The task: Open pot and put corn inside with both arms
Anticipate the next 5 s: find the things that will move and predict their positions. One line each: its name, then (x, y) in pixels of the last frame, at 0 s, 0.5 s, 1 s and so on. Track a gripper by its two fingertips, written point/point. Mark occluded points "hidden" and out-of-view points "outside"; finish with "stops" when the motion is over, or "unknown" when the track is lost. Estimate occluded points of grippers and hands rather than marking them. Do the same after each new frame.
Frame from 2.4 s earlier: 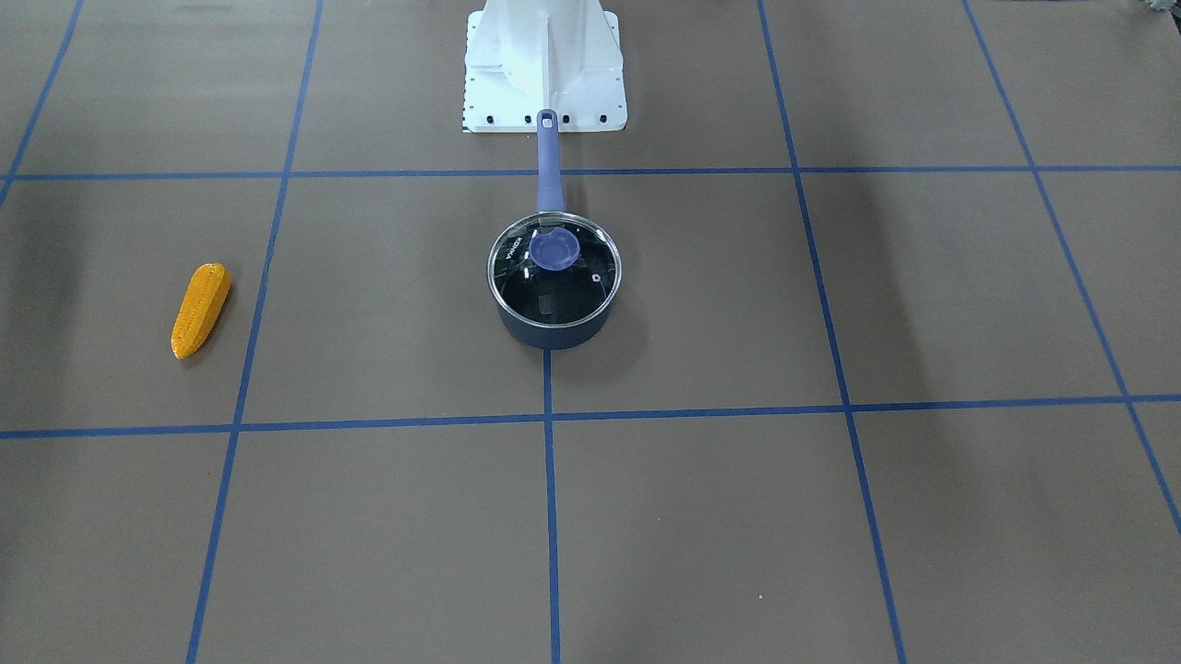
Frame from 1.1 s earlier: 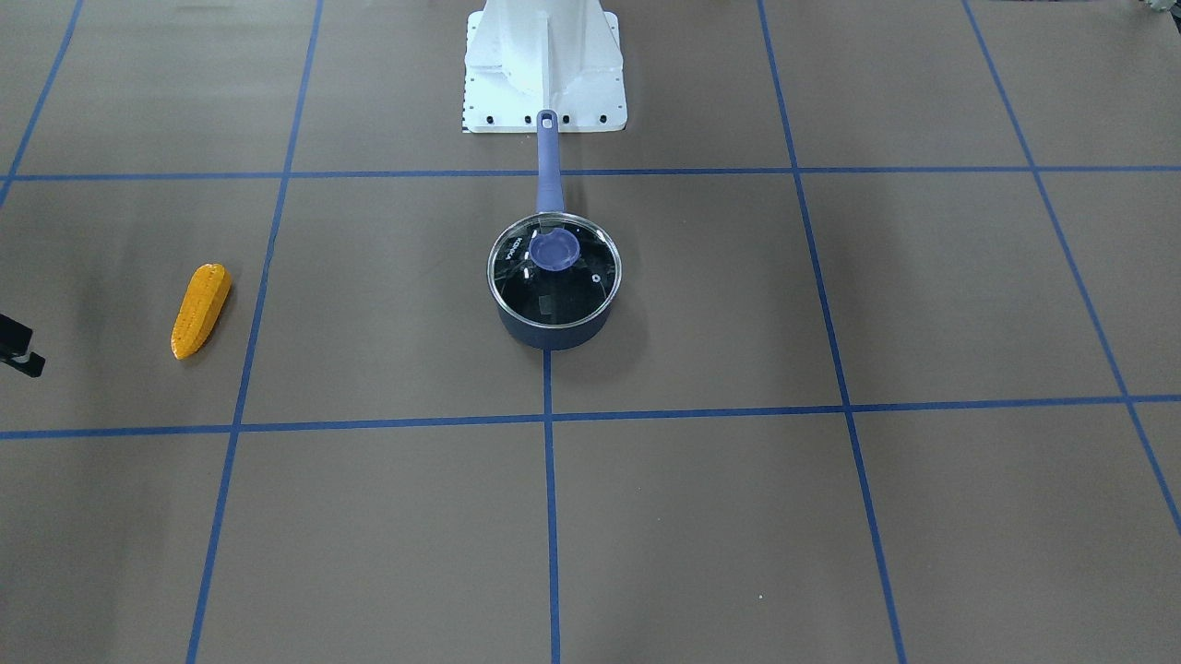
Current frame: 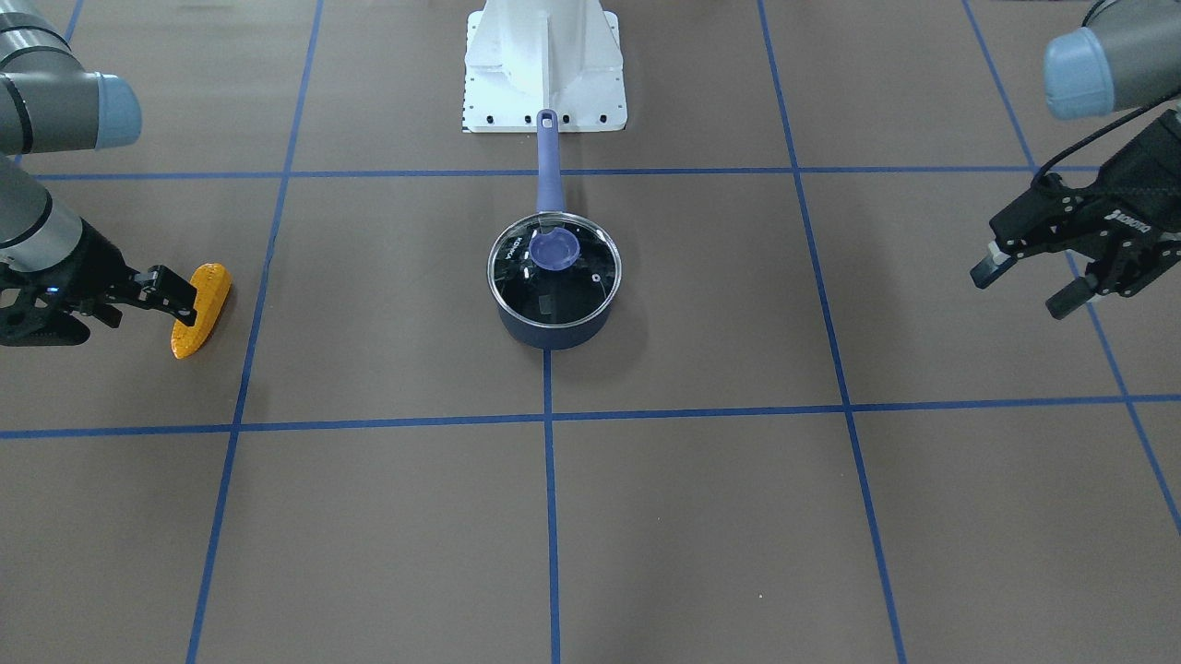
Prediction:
yellow corn cob: (201, 310) (201, 310) (201, 310) (202, 311) (200, 316) (194, 324) (189, 336) (185, 354) stops
robot's left gripper: (1048, 312)/(977, 283) (950, 291)/(875, 264) (904, 279)/(825, 254) (897, 279)/(818, 254) (883, 277)/(804, 253) (802, 277)/(724, 256) (693, 251)/(615, 236) (620, 243)/(545, 229) (598, 260)/(526, 249) stops
robot's right gripper: (192, 320)/(122, 321) (221, 305)/(153, 306) (228, 302)/(162, 304) (226, 305)/(184, 307) (225, 305)/(195, 306) (222, 309)/(192, 311) (209, 328)/(178, 329) (208, 344)/(174, 345) stops

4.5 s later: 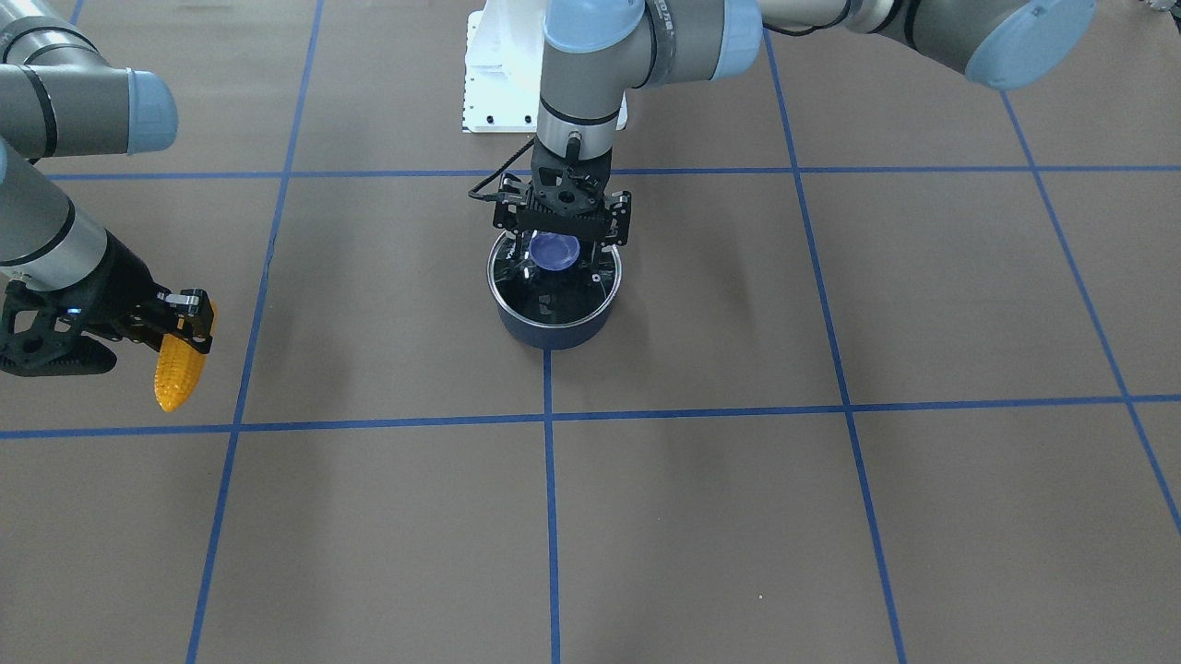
yellow corn cob: (183, 358) (183, 358) (183, 358) (183, 358) (183, 358) (193, 358) (255, 349) (350, 331) (443, 299) (528, 269) (535, 267)
glass lid with blue knob: (554, 267) (554, 267) (554, 267) (554, 267) (554, 267) (579, 249) (650, 255) (747, 278) (832, 296) (911, 311) (927, 304)
robot's left gripper: (592, 262)/(522, 252) (590, 264)/(523, 252) (585, 261)/(522, 249) (583, 263)/(528, 252) (578, 262)/(530, 252) (588, 242)/(539, 229) (668, 238)/(619, 221) (780, 274)/(733, 254) (881, 311)/(836, 288) (945, 314)/(902, 290) (974, 304)/(930, 280)
robot's right gripper: (207, 346)/(173, 348) (207, 346)/(172, 348) (205, 347)/(171, 348) (206, 347)/(171, 348) (206, 347)/(171, 348) (211, 347)/(176, 348) (258, 345)/(223, 344) (378, 322)/(345, 318) (481, 287)/(449, 283) (544, 269)/(514, 266) (558, 266)/(528, 263)

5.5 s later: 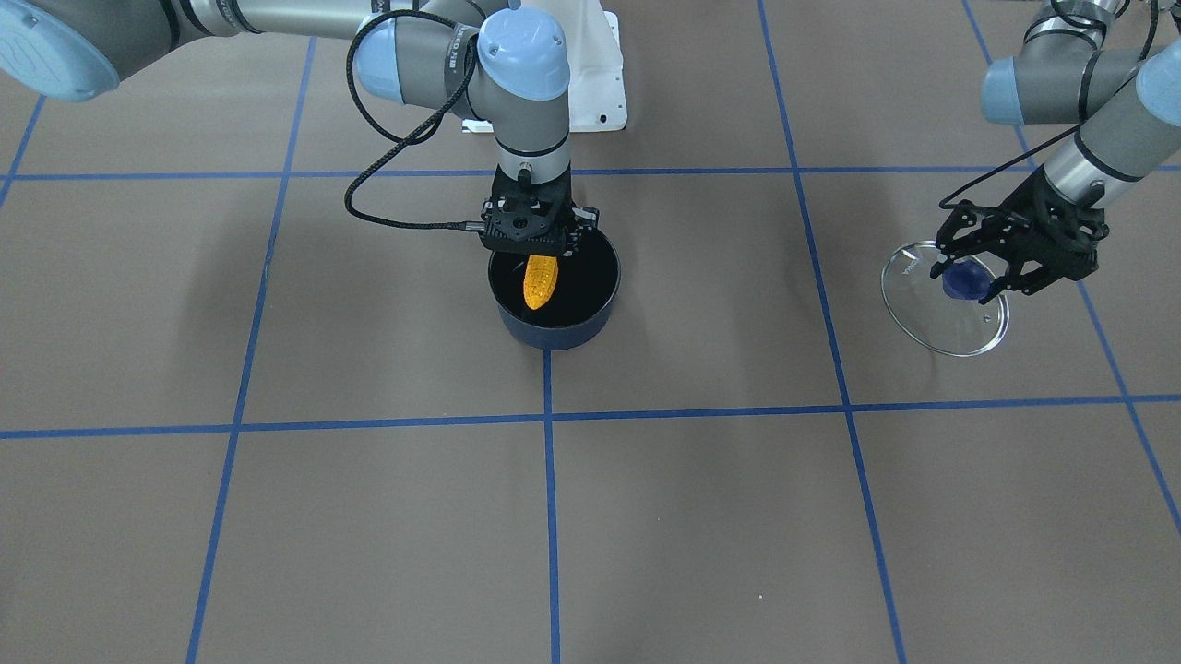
yellow corn cob: (543, 266) (547, 277) (552, 288) stops
glass lid with blue knob: (945, 297) (951, 296) (956, 297) (956, 311) (956, 325) (955, 334) (953, 334) stops
robot's left gripper: (978, 299)/(935, 276) (982, 298)/(939, 275) (990, 297)/(947, 275) (994, 317)/(951, 297) (988, 333)/(945, 312) (987, 336)/(945, 315) (985, 336)/(943, 315) (982, 335)/(940, 314) (984, 335)/(938, 312) (982, 339)/(929, 311) (1017, 341)/(959, 307)
robot's right gripper: (558, 266)/(529, 262) (557, 269)/(526, 266) (565, 285)/(497, 279) (519, 306)/(442, 302) (467, 314)/(388, 313) (458, 317)/(379, 317) (454, 318)/(375, 318) (453, 319)/(375, 318) (451, 319)/(373, 319) (432, 328)/(352, 328) (286, 363)/(198, 369)

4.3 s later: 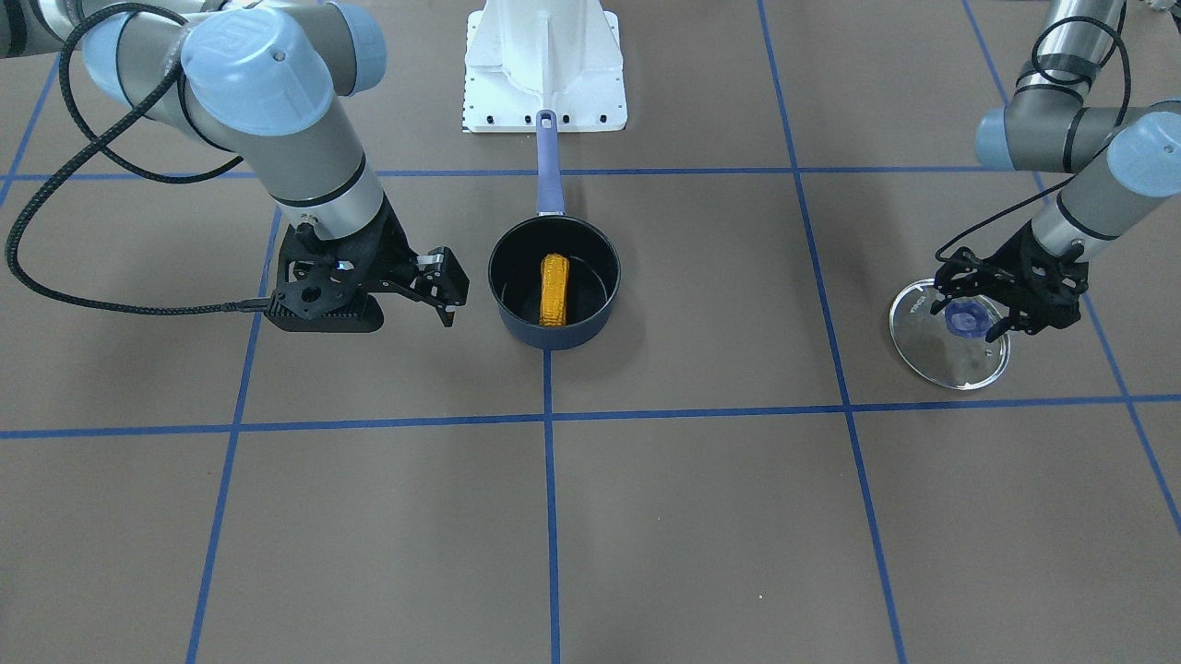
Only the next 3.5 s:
robot's left gripper: (984, 337)/(936, 312) (991, 340)/(934, 308) (1107, 350)/(1042, 312) outside outside outside outside outside
robot's right gripper: (446, 322)/(367, 321) (356, 350)/(272, 353) (150, 373)/(58, 385) outside outside outside outside outside

